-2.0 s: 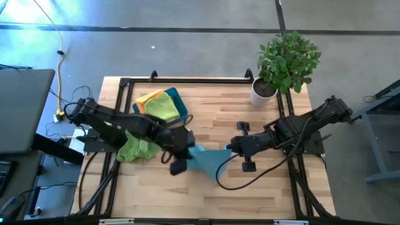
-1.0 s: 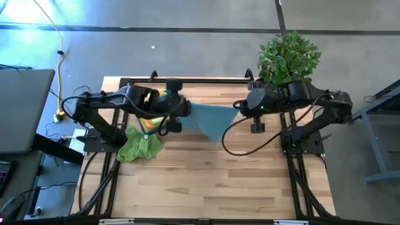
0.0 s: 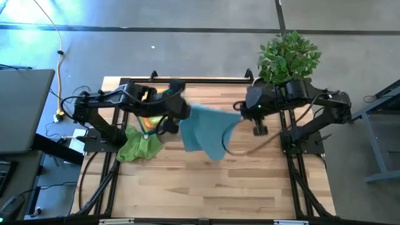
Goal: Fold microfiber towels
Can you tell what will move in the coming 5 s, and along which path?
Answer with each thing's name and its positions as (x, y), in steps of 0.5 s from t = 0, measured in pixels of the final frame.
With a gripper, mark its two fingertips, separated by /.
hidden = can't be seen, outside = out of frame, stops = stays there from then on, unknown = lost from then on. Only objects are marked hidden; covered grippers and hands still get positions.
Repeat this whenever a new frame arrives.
blue microfiber towel: (209, 130) (209, 111) (211, 131) (213, 151) (214, 159) (213, 157) (212, 156) (212, 155) (212, 154) (212, 152) (211, 150)
robot's left gripper: (189, 106)/(189, 106) (187, 88)/(187, 88) (195, 132)/(195, 132) (203, 184)/(203, 184) (203, 193)/(203, 194) (200, 170)/(200, 170) (194, 160)/(194, 160) (190, 149)/(190, 149) (189, 143)/(189, 143) (190, 139)/(190, 139) (183, 130)/(183, 135)
robot's right gripper: (244, 115)/(244, 115) (244, 89)/(244, 89) (247, 119)/(247, 119) (249, 162)/(249, 162) (248, 179)/(248, 179) (238, 157)/(238, 157) (235, 146)/(235, 146) (232, 139)/(232, 139) (231, 137)/(231, 137) (230, 134)/(230, 134) (235, 130)/(235, 125)

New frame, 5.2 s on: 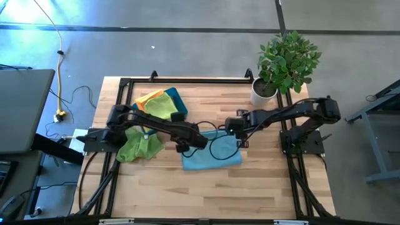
robot's left gripper: (178, 126)/(179, 131) (184, 131)/(186, 135) (189, 140)/(190, 145) (187, 148)/(188, 152) (186, 165)/(188, 169) (188, 153)/(189, 158) (190, 168)/(192, 172) (193, 166)/(195, 171) (198, 169)/(200, 174) (201, 170)/(203, 175) (206, 175)/(208, 180)
robot's right gripper: (237, 133)/(237, 128) (232, 142)/(235, 138) (234, 160)/(237, 158) (234, 151)/(237, 148) (233, 144)/(237, 141) (235, 162)/(239, 160) (236, 153)/(239, 150) (241, 145)/(244, 142) (238, 148)/(244, 145) (237, 146)/(239, 145) (240, 145)/(240, 145)

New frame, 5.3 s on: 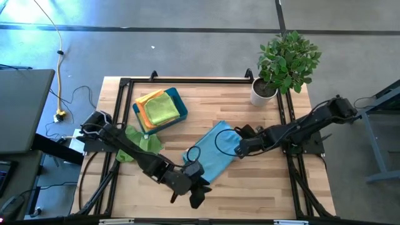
blue microfiber towel: (212, 152) (210, 155) (206, 159) (204, 164) (204, 171) stops
robot's left gripper: (210, 184)/(212, 189) (195, 170)/(196, 176) (170, 153)/(169, 160) (164, 158)/(163, 165) (164, 158)/(163, 165) (164, 160)/(163, 167) (171, 170)/(172, 177) (176, 176)/(178, 181) (181, 180)/(185, 183) (183, 180)/(187, 183) (186, 186)/(190, 188)
robot's right gripper: (240, 141)/(240, 141) (231, 148)/(231, 148) (210, 166)/(210, 166) (201, 177)/(201, 177) (201, 187)/(202, 185) (213, 195)/(214, 189) (230, 180)/(230, 174) (242, 166)/(242, 160) (250, 159)/(249, 154) (253, 155)/(253, 151) (253, 152)/(253, 148)

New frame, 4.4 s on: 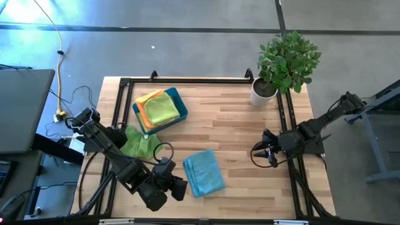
blue microfiber towel: (204, 173) (204, 173) (204, 173) (204, 173) (204, 173) (204, 173) (202, 172) (195, 164) (188, 157) (178, 140) (168, 120)
robot's left gripper: (183, 180)/(187, 183) (185, 184)/(189, 186) (189, 186)/(194, 187) (190, 181)/(196, 183) (187, 177)/(197, 178) (187, 177)/(197, 176) (191, 171)/(199, 171) (193, 166)/(193, 167) (187, 155)/(187, 155) (166, 115)/(166, 115) (157, 101)/(157, 101)

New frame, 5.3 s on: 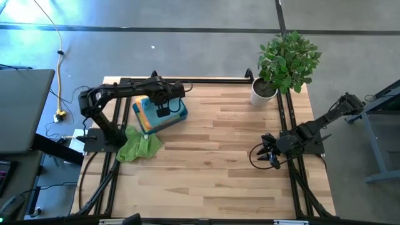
green microfiber towel: (139, 145) (139, 145) (139, 145) (140, 145) (149, 150) (183, 159) (206, 158) (210, 157) stops
robot's left gripper: (159, 98)/(159, 98) (157, 95)/(158, 99) (155, 110)/(159, 116) (138, 145)/(143, 149) (149, 155)/(155, 158) (182, 165)/(187, 169) (206, 162)/(210, 168) (214, 153)/(216, 160) (220, 141)/(219, 148) (222, 145)/(221, 151) (221, 148)/(221, 148)

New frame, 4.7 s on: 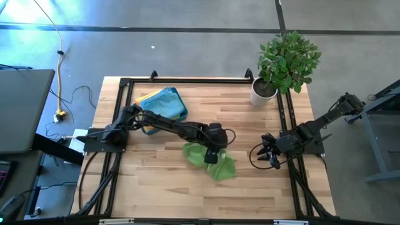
green microfiber towel: (210, 158) (210, 158) (211, 158) (211, 154) (211, 151) (211, 151) (211, 151) (211, 150) (211, 149) (212, 148) (212, 143)
robot's left gripper: (222, 146)/(221, 148) (218, 149)/(218, 149) (210, 153)/(210, 153) (209, 142)/(209, 142) (209, 134)/(209, 134) (210, 135)/(210, 135) (210, 135)/(210, 135) (208, 131)/(208, 131) (202, 126)/(202, 126) (199, 125)/(199, 125) (191, 126)/(191, 126)
robot's right gripper: (257, 160)/(257, 155) (257, 160)/(257, 155) (253, 157)/(252, 152) (247, 145)/(247, 142) (244, 148)/(244, 144) (234, 143)/(234, 138) (219, 144)/(219, 139) (219, 156)/(218, 151) (225, 166)/(225, 162) (224, 163)/(224, 163) (228, 155)/(228, 155)

